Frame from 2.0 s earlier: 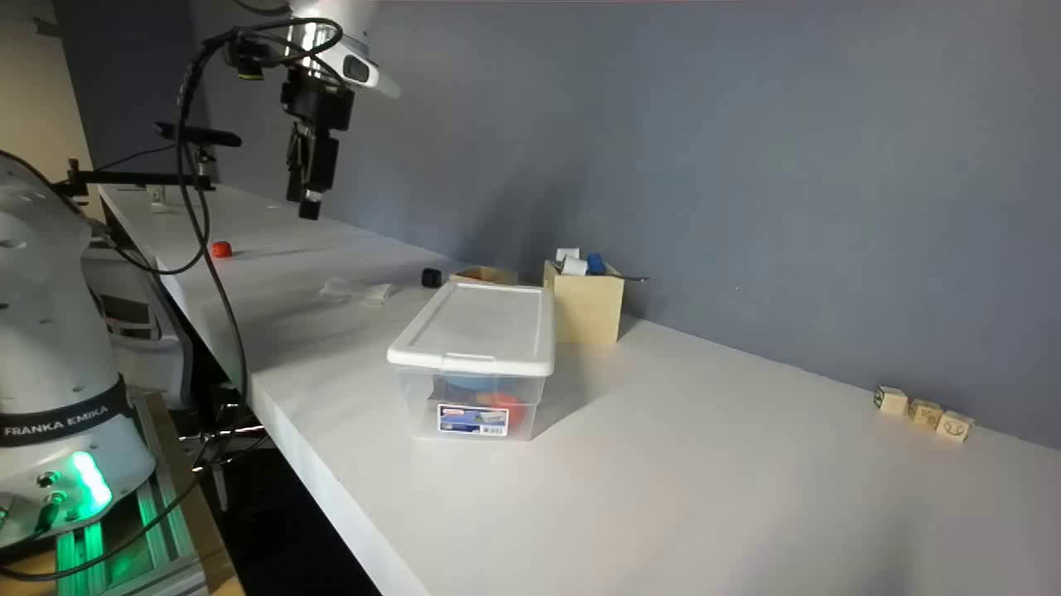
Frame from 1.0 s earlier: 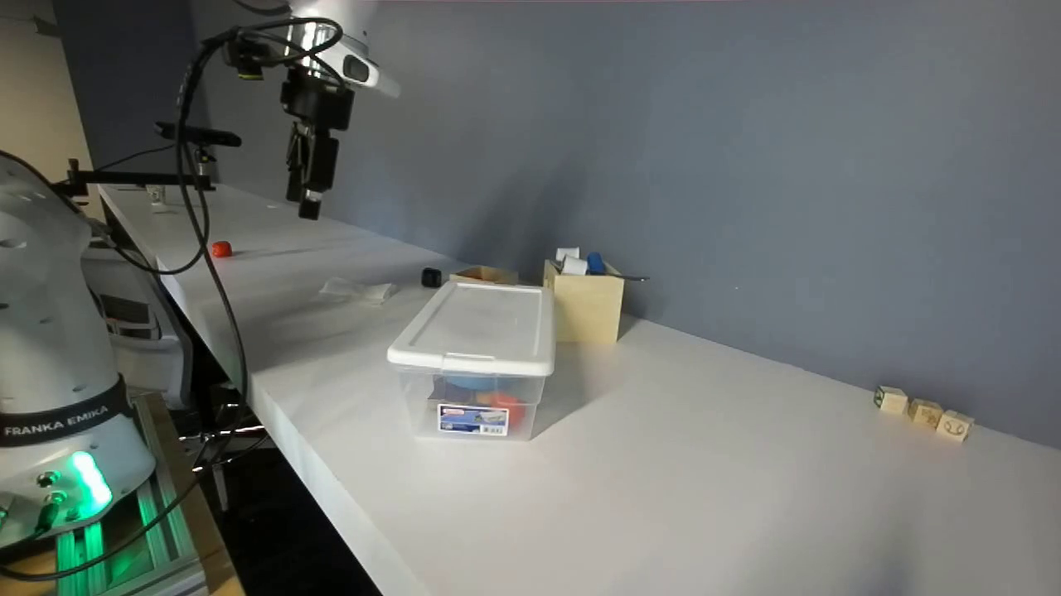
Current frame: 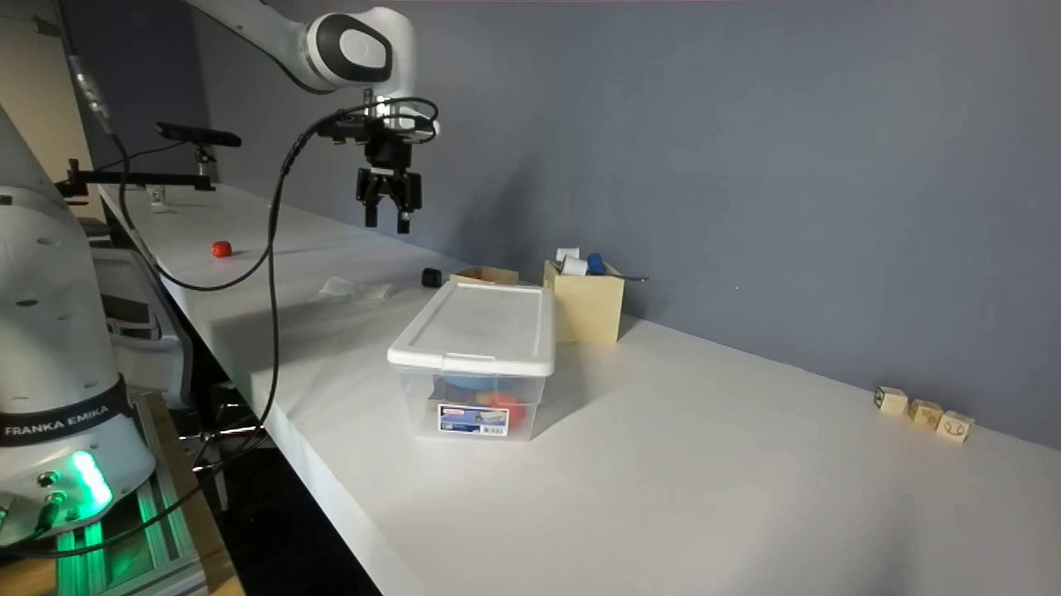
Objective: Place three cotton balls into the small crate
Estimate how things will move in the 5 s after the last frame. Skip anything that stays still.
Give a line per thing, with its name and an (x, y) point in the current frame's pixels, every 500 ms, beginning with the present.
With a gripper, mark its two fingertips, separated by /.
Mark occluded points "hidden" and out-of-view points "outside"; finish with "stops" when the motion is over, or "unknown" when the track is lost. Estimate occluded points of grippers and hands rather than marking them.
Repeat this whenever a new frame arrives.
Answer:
black cotton ball: (431, 278) (431, 278) (431, 278) (431, 278) (431, 278) (431, 278) (431, 278) (430, 270) (449, 261) (474, 253) (482, 257)
gripper: (403, 232)/(374, 227) (426, 240)/(396, 236) (425, 243)/(394, 238) (432, 246)/(402, 242) (435, 265)/(406, 263) (446, 268)/(419, 267) (444, 275)/(419, 274) (436, 275)/(424, 275) (458, 230)/(446, 231) (486, 241)/(476, 242) (492, 263)/(482, 264)

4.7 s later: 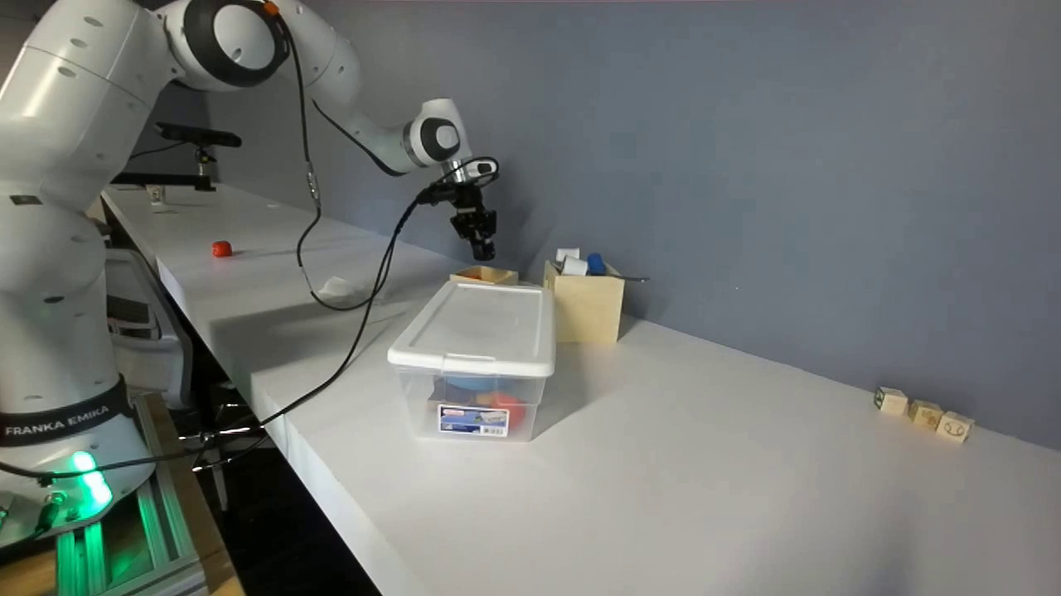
black cotton ball: (482, 250) (482, 261) (482, 272) stops
gripper: (489, 251)/(479, 252) (492, 266)/(481, 267) (492, 274)/(478, 274) (481, 236)/(460, 241) (443, 215)/(427, 226) (442, 215)/(425, 227) (471, 209)/(449, 223) (540, 208)/(512, 215) (553, 231)/(538, 230) (570, 230)/(564, 226) (576, 235)/(570, 229)

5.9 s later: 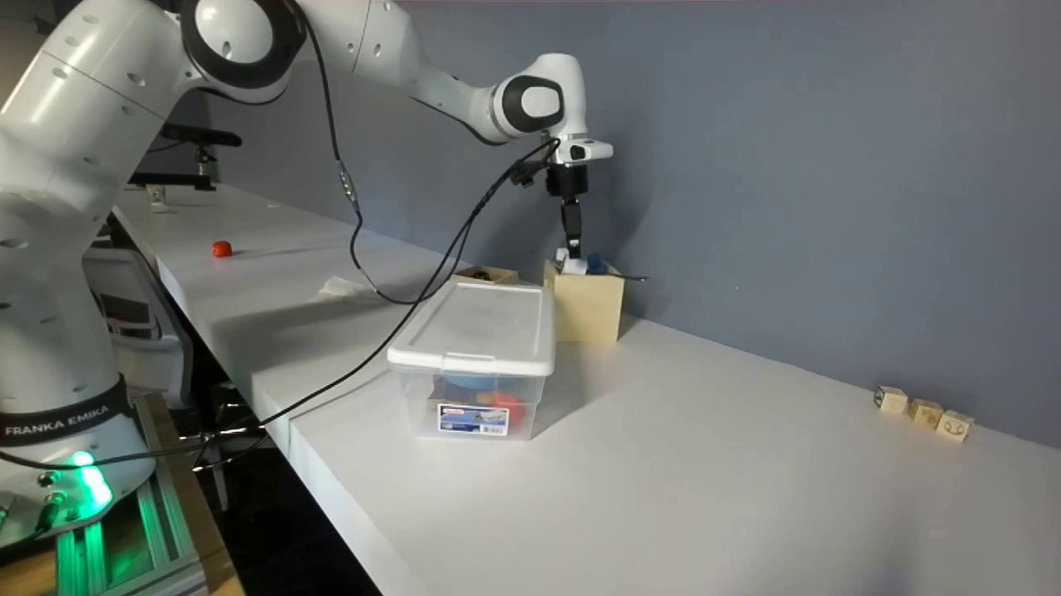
white cotton ball: (574, 267) (572, 262) (570, 257) (555, 241) (515, 239) (480, 255) (487, 258) (496, 268) stops
gripper: (575, 258)/(573, 250) (572, 272)/(571, 263) (572, 275)/(571, 269) (561, 248)/(559, 243) (501, 247)/(494, 242) (489, 267)/(477, 263) (497, 268)/(486, 265) (506, 281)/(494, 277) (505, 277)/(489, 273) (512, 259)/(489, 252) (548, 214)/(530, 208)

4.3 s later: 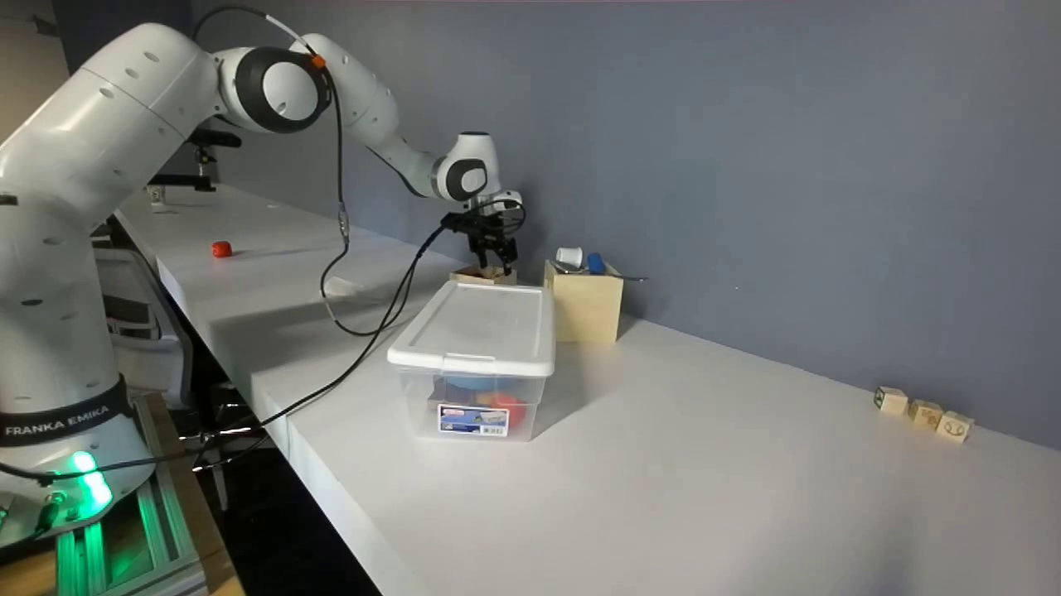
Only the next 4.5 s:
white cotton ball: (569, 257) (569, 257) (569, 257) (569, 257) (569, 257) (569, 257) (553, 243) (522, 237) (488, 254) (471, 263)
gripper: (507, 274)/(485, 268) (528, 229)/(507, 223) (566, 224)/(553, 216) (562, 246)/(557, 238) (561, 252)/(558, 243) (569, 260)/(567, 253) (565, 246)/(563, 243) (511, 234)/(506, 231) (480, 265)/(473, 261) (483, 265)/(468, 259)

